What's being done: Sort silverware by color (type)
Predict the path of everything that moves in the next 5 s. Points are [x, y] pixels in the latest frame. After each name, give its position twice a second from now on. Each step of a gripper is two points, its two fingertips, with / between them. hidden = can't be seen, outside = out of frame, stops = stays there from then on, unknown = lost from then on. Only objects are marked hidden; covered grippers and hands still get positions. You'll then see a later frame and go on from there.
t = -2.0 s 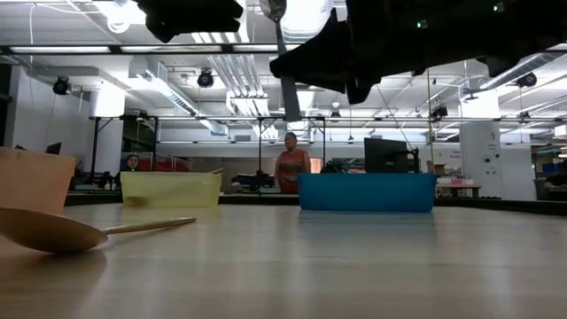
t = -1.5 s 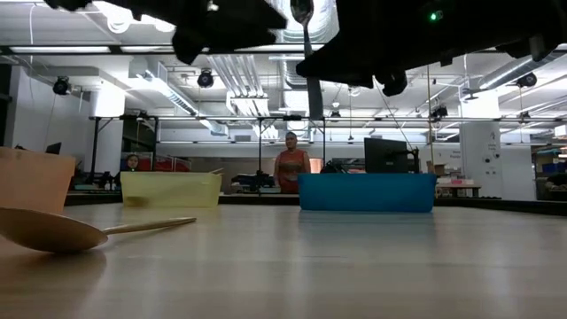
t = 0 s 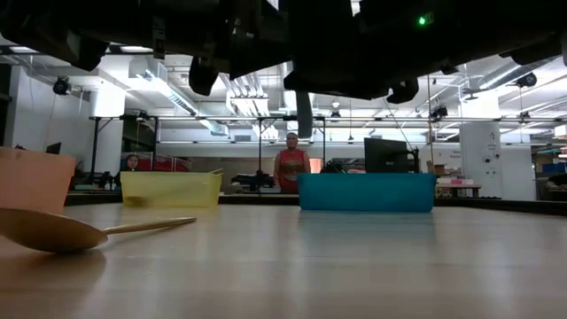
silver spoon with gray handle: [299, 66] [286, 62] [280, 56] [131, 55] [58, 71] [37, 98] [16, 125] [6, 141] [5, 149] hidden hidden
robot's left gripper: [295, 52]/[305, 41] [298, 50]/[299, 49] [295, 37]/[295, 37] [193, 42]/[193, 42] [56, 62]/[56, 62] [10, 135]/[10, 135] outside outside outside outside outside
robot's right gripper: [289, 87]/[291, 87] [288, 83]/[294, 85] [287, 82]/[304, 86] [301, 56]/[317, 60] [303, 62]/[318, 66] [295, 61]/[309, 66] stops

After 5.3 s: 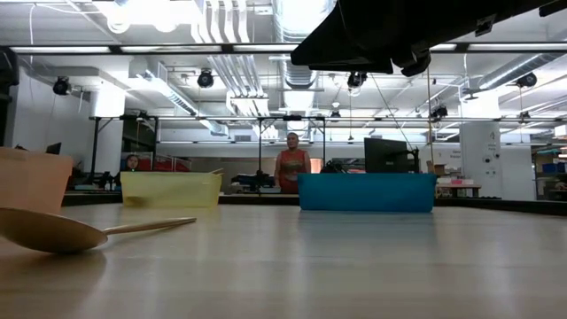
robot's left gripper: outside outside outside outside outside outside [75, 55]/[74, 51] [103, 63]/[102, 61] [119, 8]/[112, 5] [149, 25]/[144, 24] [185, 44]/[183, 42]
robot's right gripper: [295, 62]/[309, 67] [295, 62]/[309, 67] [295, 62]/[309, 67] [295, 62]/[309, 67] [295, 61]/[309, 67] [291, 64]/[305, 69] [263, 43]/[266, 60] [215, 74]/[219, 85] [202, 56]/[193, 64] [188, 54]/[182, 59] [174, 30]/[171, 36]

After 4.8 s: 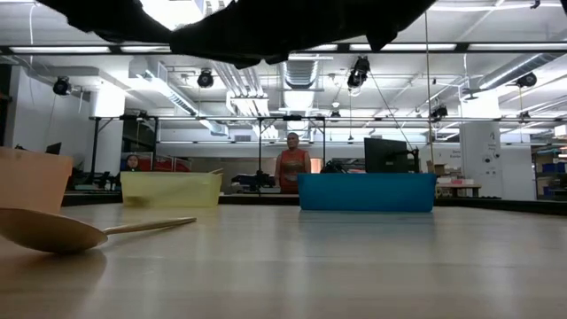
gold spoon: [89, 231] [89, 231] [89, 231] [89, 231] [89, 231] [89, 231] [98, 230] [122, 220] [165, 208] [229, 204] [265, 202]
robot's left gripper: [173, 38]/[171, 36] [196, 50]/[195, 48] [195, 42]/[195, 41] [192, 53]/[193, 51] [193, 56]/[194, 54] stops
robot's right gripper: [177, 39]/[174, 45] [168, 35]/[166, 40] [152, 83]/[149, 87] [149, 102]/[141, 107] [130, 204]/[119, 205] [129, 233]/[111, 230] [131, 251]/[122, 247] [131, 238]/[130, 238] [168, 188]/[167, 188] [238, 200]/[237, 200] [275, 208]/[274, 208]

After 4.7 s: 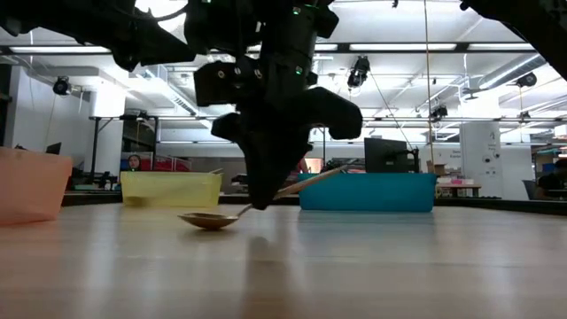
gold spoon: [259, 202] [270, 202] [283, 190] [281, 167] [276, 142] [265, 124] [259, 120] [270, 119] [289, 113] [293, 113] [297, 115]
robot's left gripper: [194, 57]/[195, 56] [194, 58]/[195, 56] [194, 57]/[195, 55] [194, 52]/[194, 50] [195, 54]/[196, 52] [195, 54]/[196, 52] [195, 54]/[196, 52] [196, 56]/[197, 54] [200, 73]/[201, 71] [222, 68]/[225, 64] [238, 86]/[246, 72]
robot's right gripper: [262, 206]/[262, 206] [274, 207]/[274, 207] [284, 194]/[284, 194] [299, 187]/[299, 186] [270, 131]/[270, 131] [255, 125]/[255, 125] [245, 115]/[245, 115] [247, 116]/[247, 116] [274, 109]/[274, 109] [280, 108]/[280, 108] [285, 111]/[285, 111]

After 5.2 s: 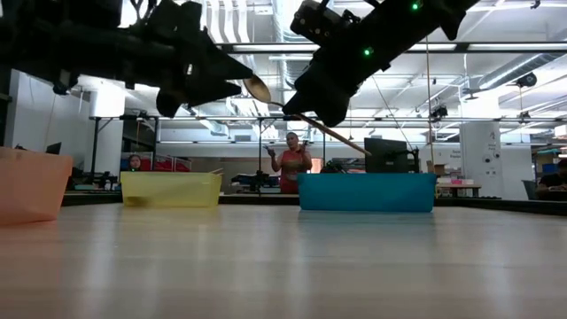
gold spoon: [299, 116] [303, 119] [305, 121] [301, 96] [270, 100] [232, 111] [216, 97] [215, 66] [216, 59] [215, 55] [214, 53]
robot's left gripper: [240, 89]/[250, 75] [264, 91]/[275, 82] [265, 93]/[266, 92] [262, 79]/[262, 79] [217, 69]/[217, 69] [188, 92]/[188, 92] [193, 87]/[193, 87] [185, 51]/[185, 50] [184, 47]/[184, 46] [181, 42]/[182, 41] [181, 41]/[181, 40]
robot's right gripper: [286, 112]/[286, 111] [287, 113]/[287, 113] [289, 118]/[289, 117] [287, 114]/[294, 108] [291, 74]/[300, 73] [302, 86]/[311, 84] [298, 92]/[307, 90] [280, 68]/[286, 73] [284, 59]/[285, 69] [258, 58]/[259, 68] [237, 53]/[238, 63]

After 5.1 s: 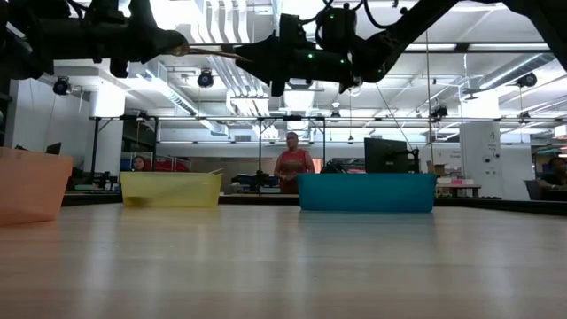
gold spoon: [214, 53] [214, 53] [214, 53] [212, 59] [215, 78] [211, 109] [198, 142] [188, 156] [181, 155] stops
robot's left gripper: [181, 41]/[181, 40] [182, 41]/[182, 41] [182, 41]/[182, 41] [180, 44]/[184, 39] [176, 51]/[185, 43] [163, 51]/[175, 46] [151, 32]/[164, 29] [146, 27]/[159, 25] stops
robot's right gripper: [236, 51]/[237, 61] [236, 52]/[236, 58] [236, 55]/[236, 56] [236, 59]/[236, 60] [242, 75]/[242, 75] [243, 95]/[243, 95] [227, 127]/[227, 127] [214, 138]/[214, 138] [206, 135]/[206, 135] [208, 140]/[208, 140] [208, 140]/[208, 140]

